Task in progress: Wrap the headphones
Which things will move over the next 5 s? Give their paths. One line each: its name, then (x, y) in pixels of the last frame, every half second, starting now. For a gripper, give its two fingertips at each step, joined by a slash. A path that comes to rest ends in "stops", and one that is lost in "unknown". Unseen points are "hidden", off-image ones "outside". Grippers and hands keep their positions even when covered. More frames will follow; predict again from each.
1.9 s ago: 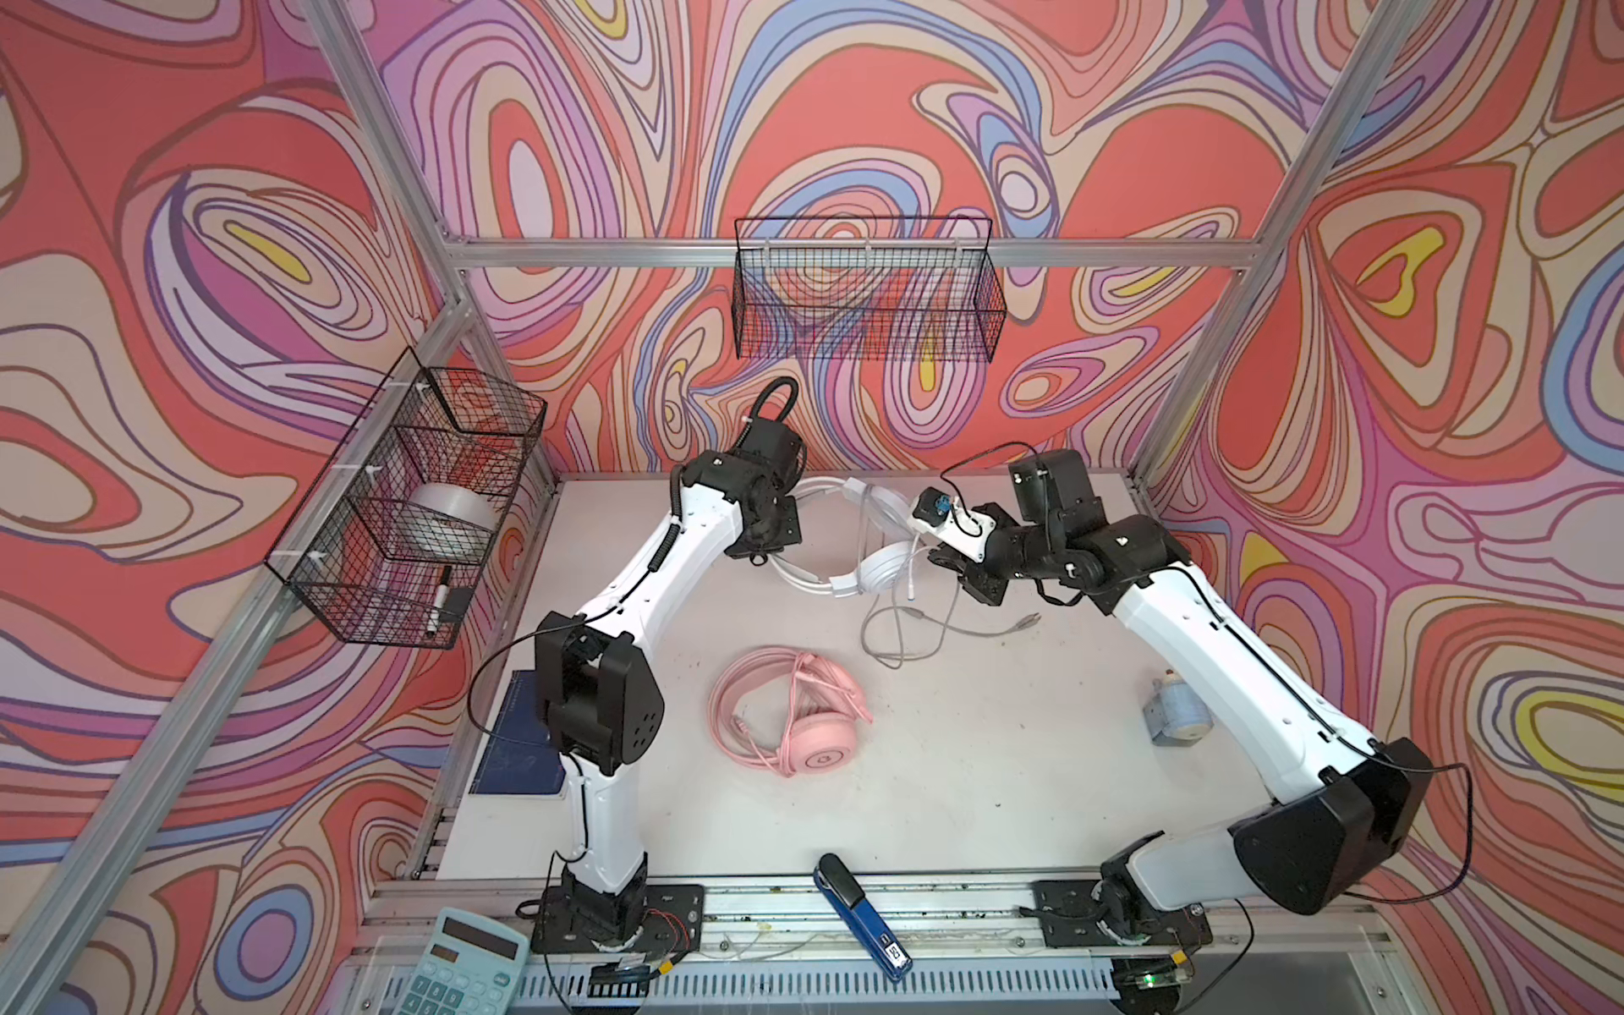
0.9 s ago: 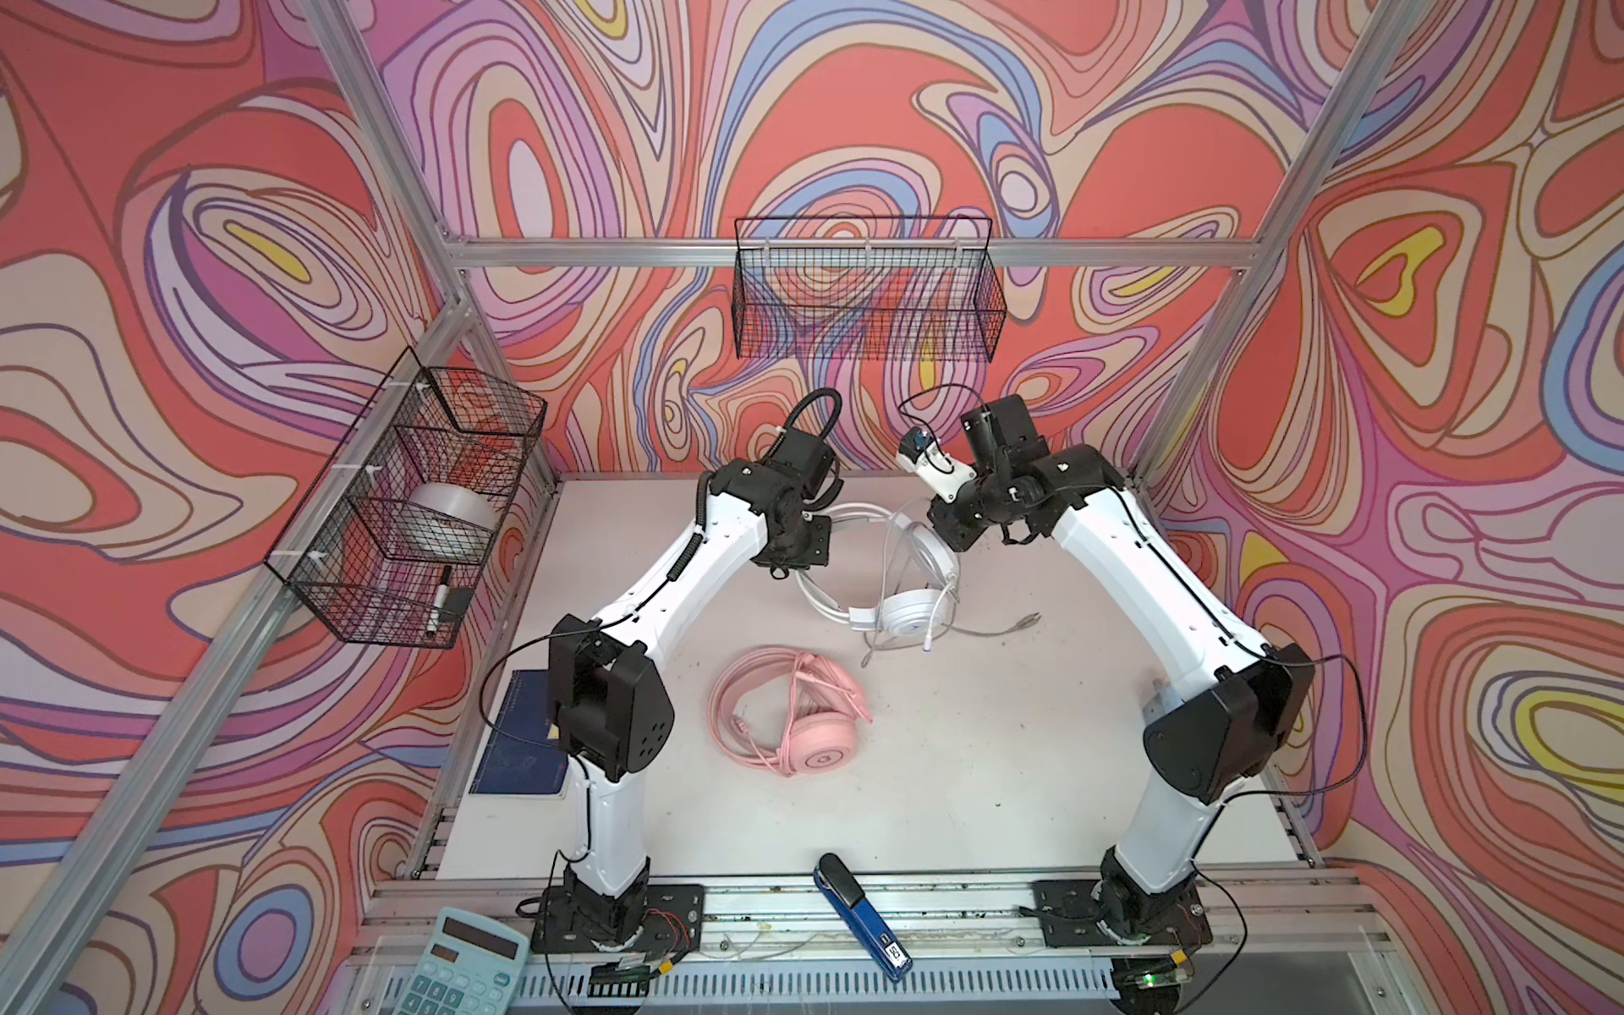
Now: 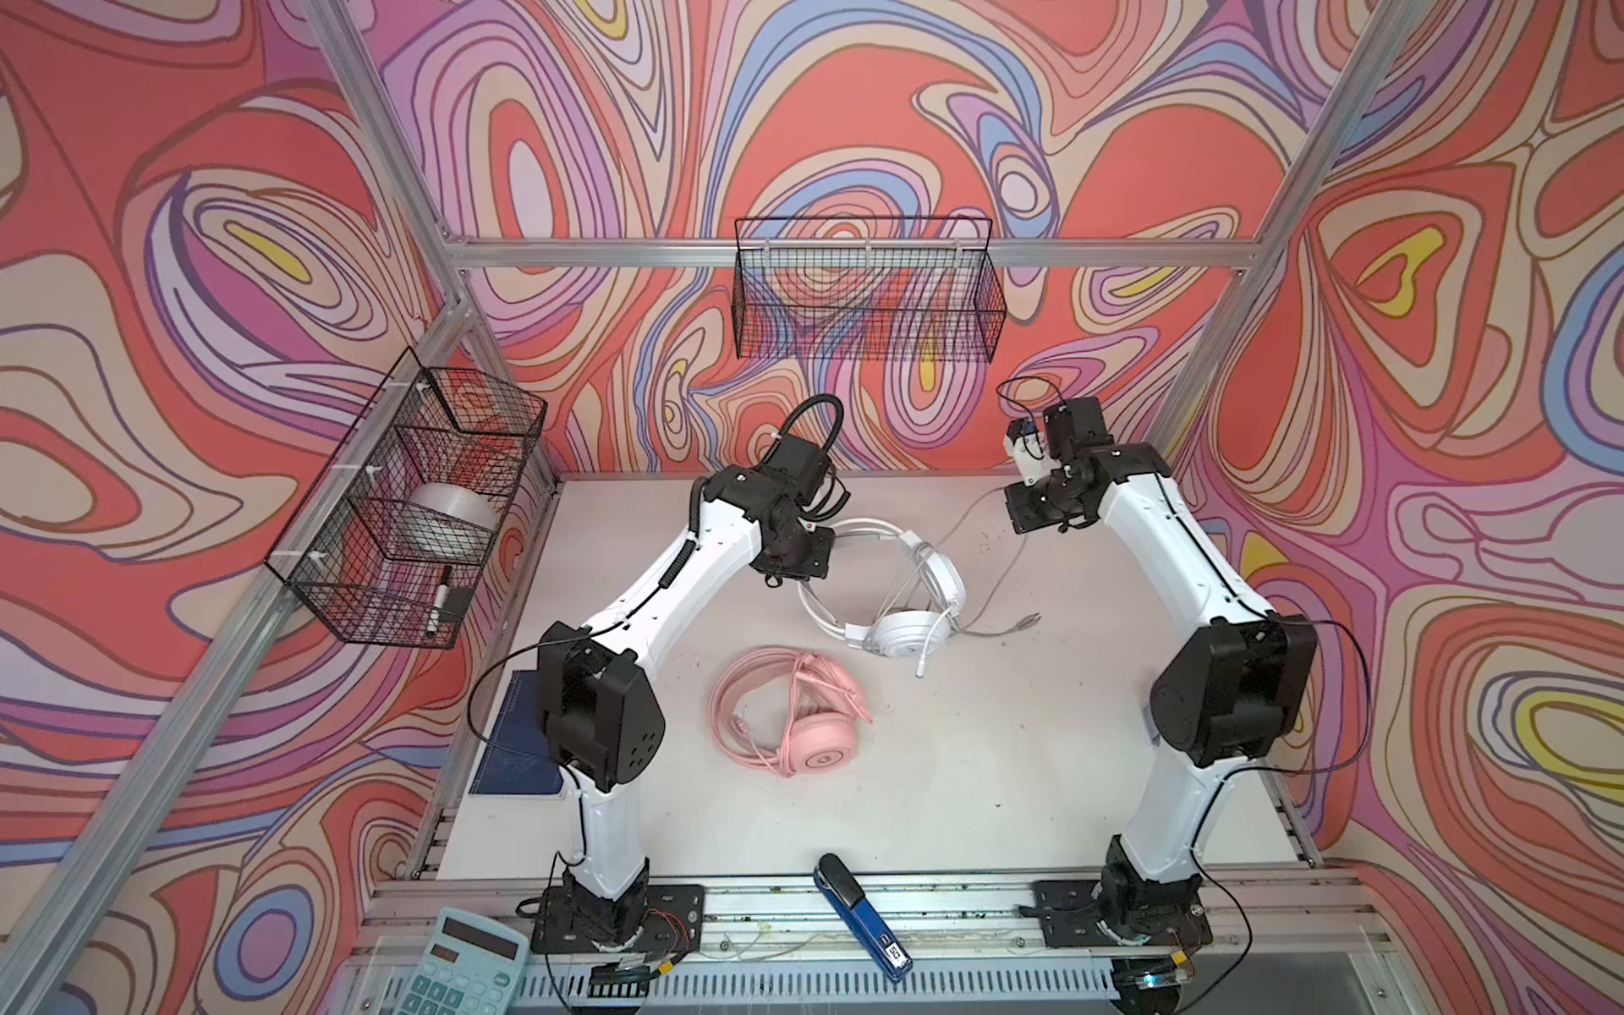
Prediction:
white headphones with grey cable: (886, 589) (893, 594) (897, 593) (898, 567) (900, 538) (897, 527) (889, 522) (873, 516) (858, 504) (848, 495) (837, 497)
robot's left gripper: (810, 570)/(813, 570) (818, 577)/(822, 578) (819, 572)/(822, 573) (820, 557)/(823, 557) (823, 533)/(827, 533) (822, 532)/(825, 531) (815, 527)/(818, 527) (799, 531)/(802, 531) (784, 527)/(787, 526) (776, 522)/(779, 520) (761, 523)/(764, 521)
robot's right gripper: (1018, 512)/(1021, 512) (1018, 538)/(1020, 538) (997, 558)/(1002, 558) (984, 579)/(1000, 581) (983, 611)/(999, 619) (958, 631)/(974, 640) (947, 651)/(952, 654) (957, 643)/(959, 644) (945, 655)/(947, 654) (936, 676)/(938, 674) (903, 681)/(904, 679)

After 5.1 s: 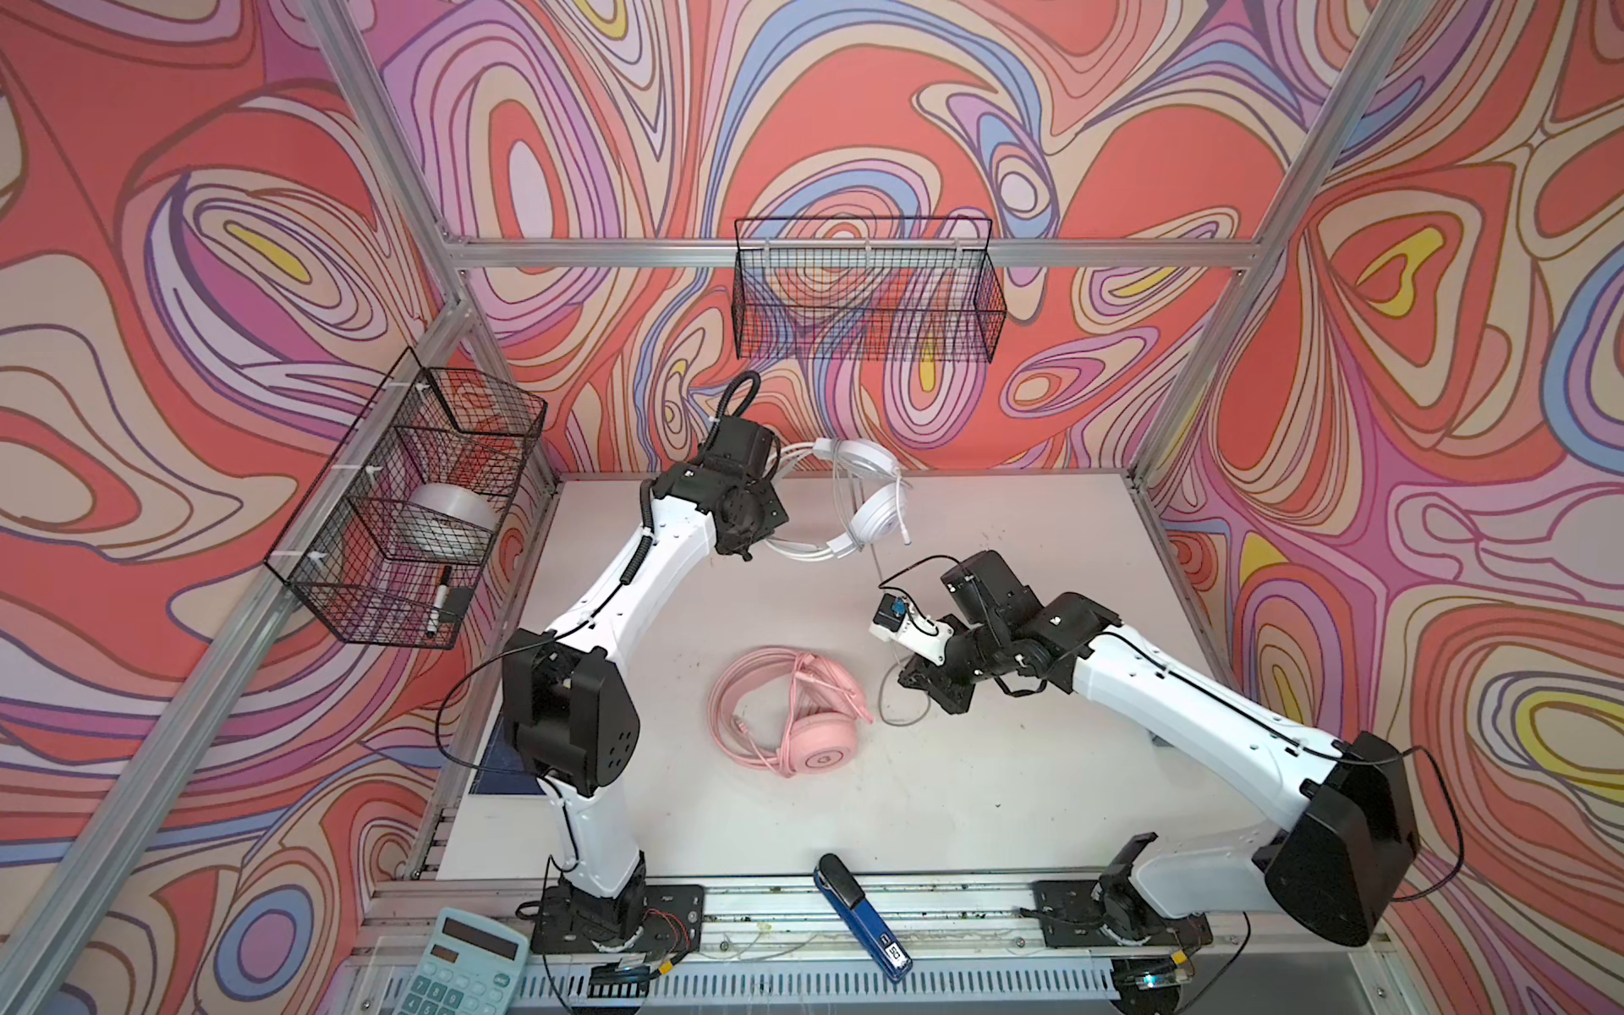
white headphones with grey cable: (835, 497) (835, 523) (837, 556) (845, 571) (855, 586) (866, 583) (870, 591) stops
robot's left gripper: (759, 525)/(761, 523) (755, 543)/(757, 542) (762, 563)/(765, 562) (771, 562)/(774, 562) (786, 568)/(790, 568) (795, 565)/(798, 566) (801, 569)/(804, 569) (811, 581)/(814, 581) stops
robot's right gripper: (902, 682)/(903, 680) (893, 683)/(893, 680) (892, 640)/(893, 637) (912, 590)/(913, 587) (918, 553)/(918, 550) (927, 541)/(928, 538) (942, 543)/(947, 532) (952, 557)/(961, 546) (963, 586)/(975, 578) (964, 611)/(985, 603) (989, 579)/(1021, 572)

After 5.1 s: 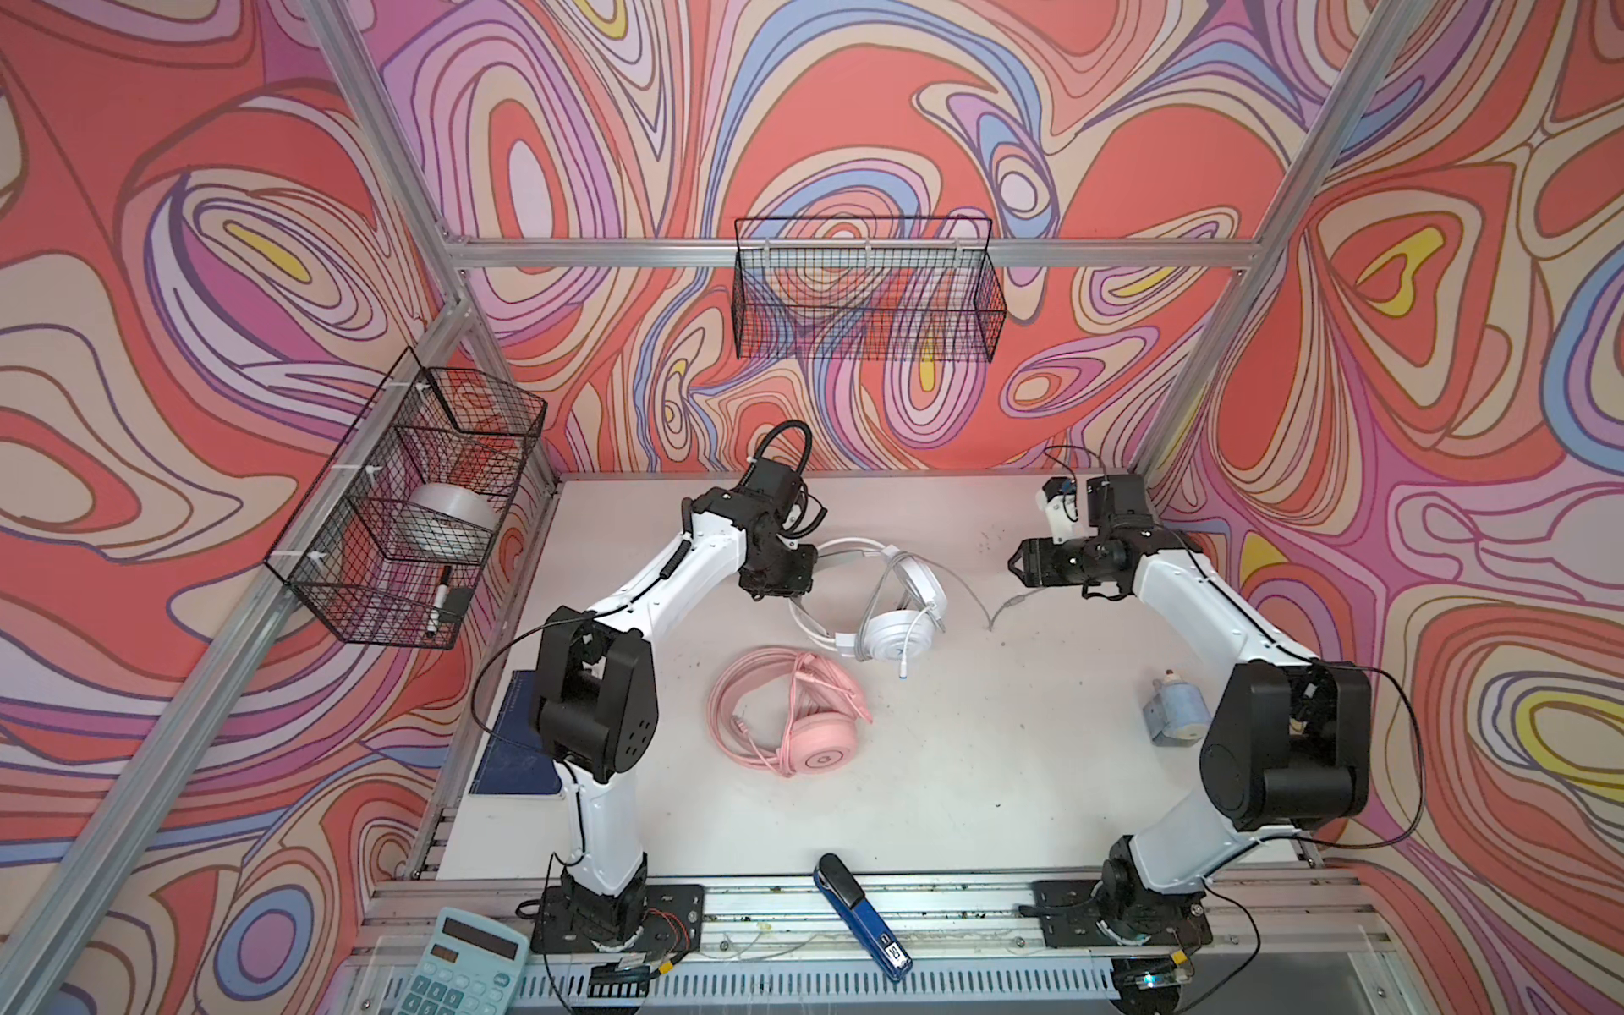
white headphones with grey cable: (870, 599) (873, 604) (872, 605) (870, 606) (874, 603) (879, 596) (883, 588) (889, 580) (895, 581) (902, 554) (896, 526)
robot's left gripper: (801, 590)/(804, 590) (803, 593)/(806, 593) (804, 595)/(807, 595) (803, 596)/(806, 596) (805, 592)/(808, 592) (808, 590)/(810, 590) (813, 579)/(816, 579) (821, 575)/(824, 575) (829, 573)/(831, 573) (834, 554)/(837, 553) (831, 531)/(833, 530)
robot's right gripper: (1010, 565)/(1044, 563) (1056, 541)/(1088, 550) (1058, 539)/(1087, 548) (1062, 541)/(1084, 548) (1073, 547)/(1079, 548) (1081, 552)/(1082, 552) (1039, 574)/(1050, 580) (999, 586)/(1021, 602) (989, 555)/(1011, 564) (968, 595)/(982, 599) (963, 630)/(976, 637)

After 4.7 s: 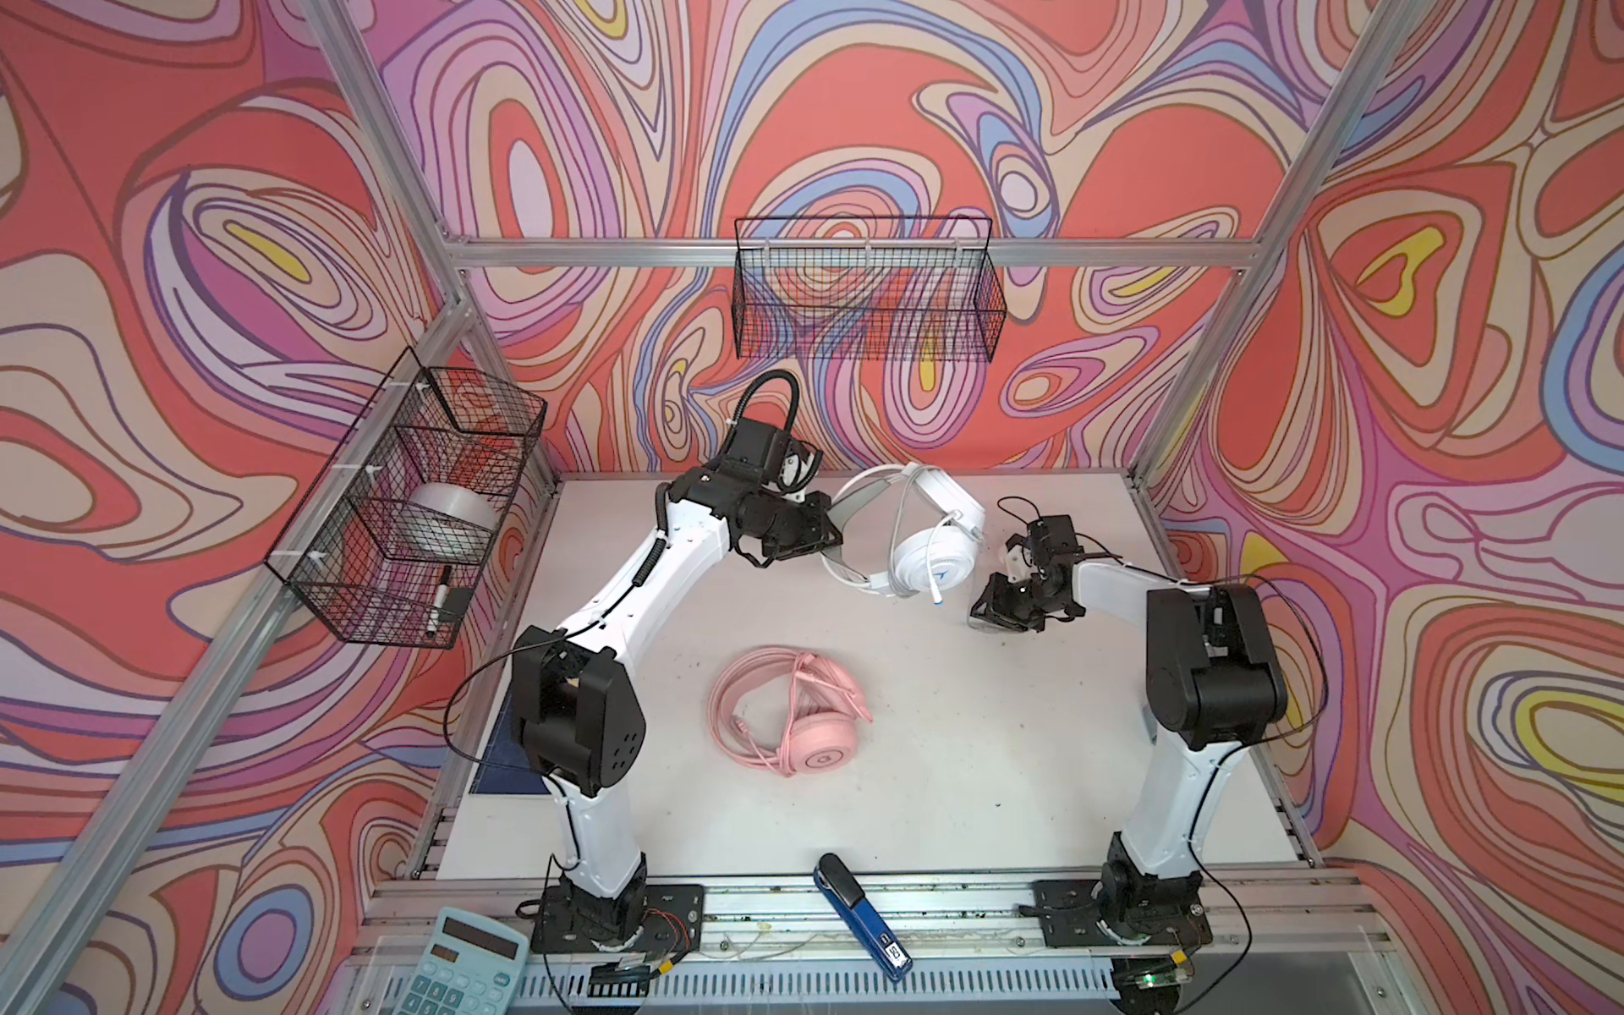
white headphones with grey cable: (906, 530) (890, 523) (874, 535) (863, 550) stops
robot's left gripper: (838, 541)/(841, 540) (822, 540)/(825, 538) (807, 562)/(809, 561) (795, 582)/(797, 580) stops
robot's right gripper: (971, 614)/(984, 619) (955, 642)/(969, 648) (925, 659)/(939, 664) (905, 689)/(921, 693) (950, 682)/(980, 673) (954, 709)/(975, 685) (972, 761)/(984, 729) (962, 771)/(972, 745) (965, 759)/(969, 746) (972, 757)/(975, 748) (958, 731)/(960, 721)

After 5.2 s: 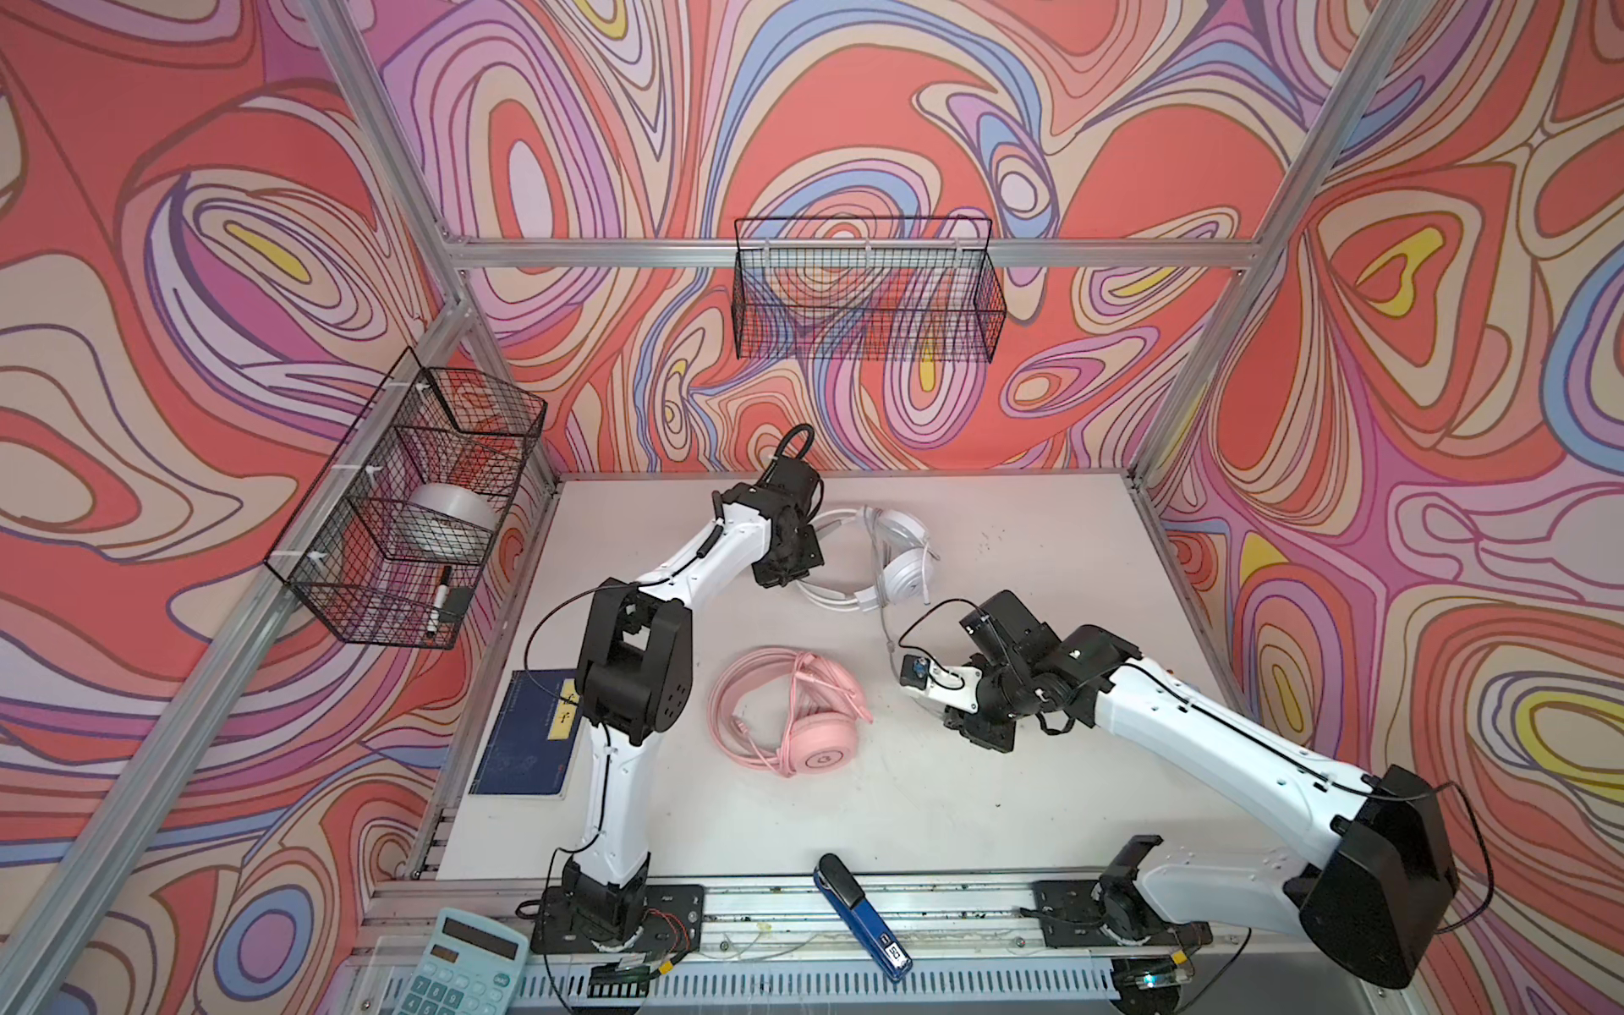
robot's left gripper: (797, 573)/(799, 573) (797, 576)/(800, 575) (806, 578)/(809, 578) (809, 574)/(812, 574) (800, 574)/(803, 574) (773, 550)/(776, 549) (771, 557)/(774, 556) stops
robot's right gripper: (949, 725)/(951, 714) (931, 668)/(933, 658) (940, 553)/(941, 551) (953, 528)/(954, 526) (976, 625)/(1003, 574) (988, 701)/(1009, 640) (1000, 746)/(1010, 698) (1004, 755)/(1012, 720) (999, 753)/(1004, 730) (1004, 744)/(1006, 733) (999, 738)/(1001, 728)

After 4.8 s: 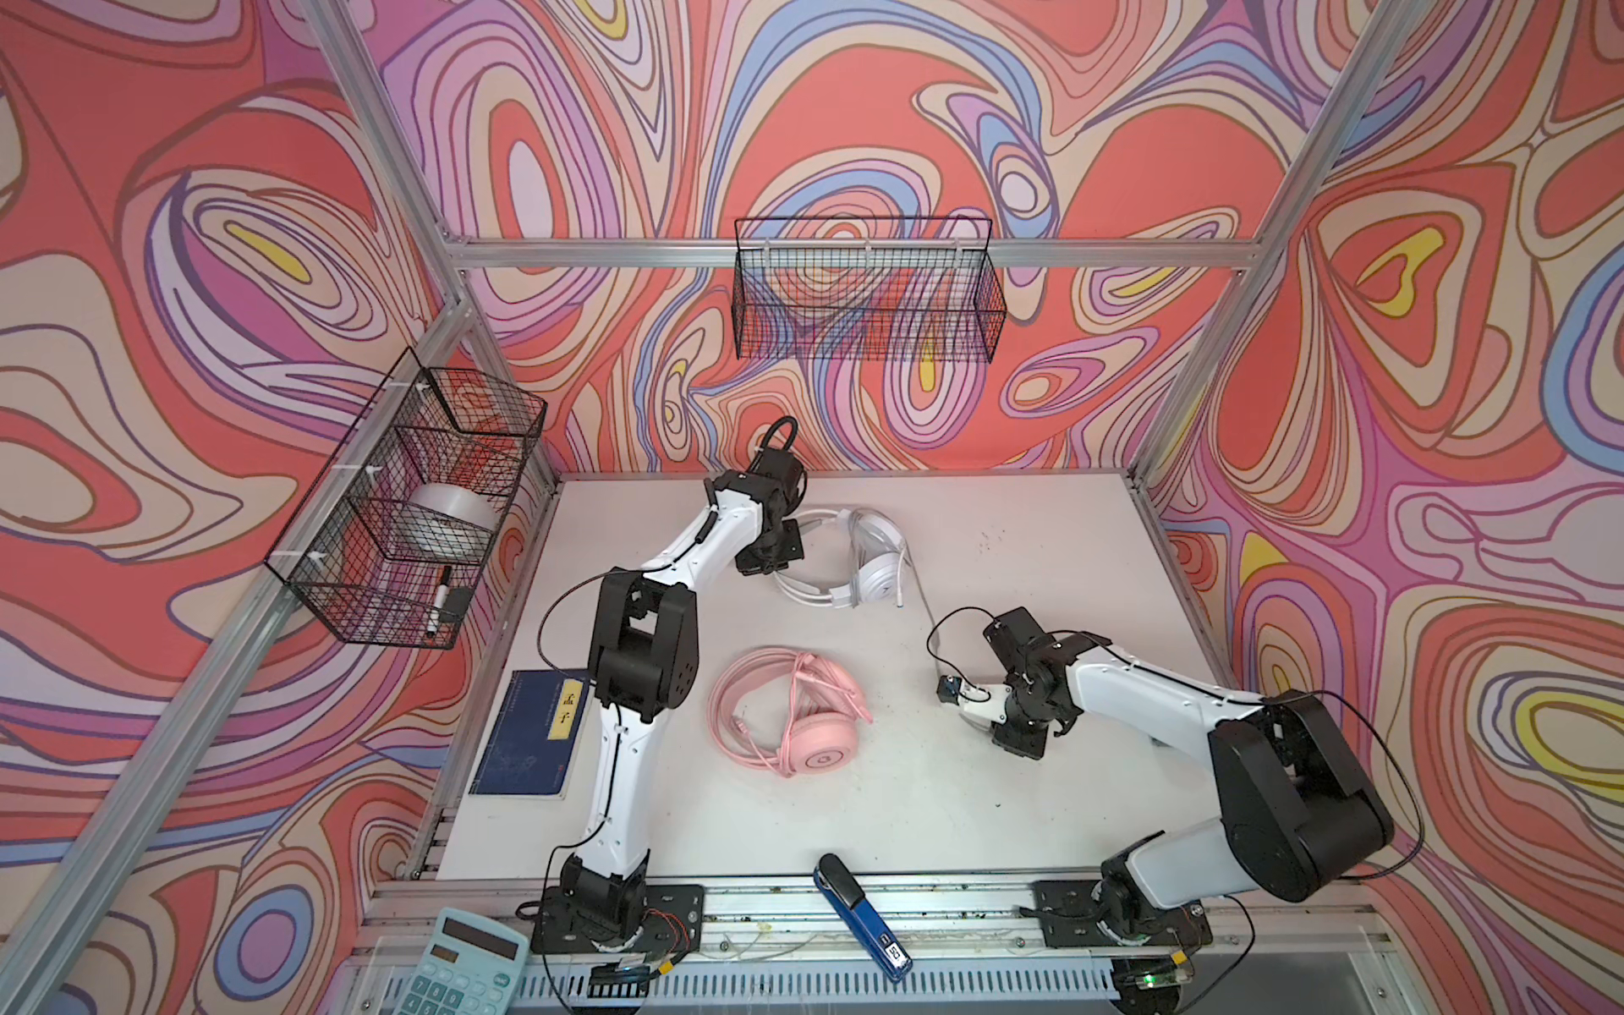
white headphones with grey cable: (843, 556) (849, 553) (856, 551) (861, 554) (870, 564) (879, 574) (885, 581) (891, 583) (890, 580) (883, 566) (875, 568)
robot's left gripper: (774, 566)/(776, 566) (778, 567)/(781, 567) (791, 562)/(794, 562) (799, 566)/(801, 565) (806, 569)/(809, 569) (814, 578)/(817, 578) (820, 582)/(823, 582) (824, 582)/(827, 582) (823, 582)/(826, 582) (812, 572)/(815, 572) (810, 580)/(812, 579)
robot's right gripper: (1003, 743)/(1005, 733) (976, 711)/(978, 701) (950, 715)/(950, 704) (924, 662)/(925, 651) (933, 581)/(936, 570) (943, 513)/(950, 505) (948, 529)/(955, 524) (947, 550)/(960, 540) (970, 546)/(996, 530) (998, 515)/(1061, 493) (1006, 588)/(1070, 572)

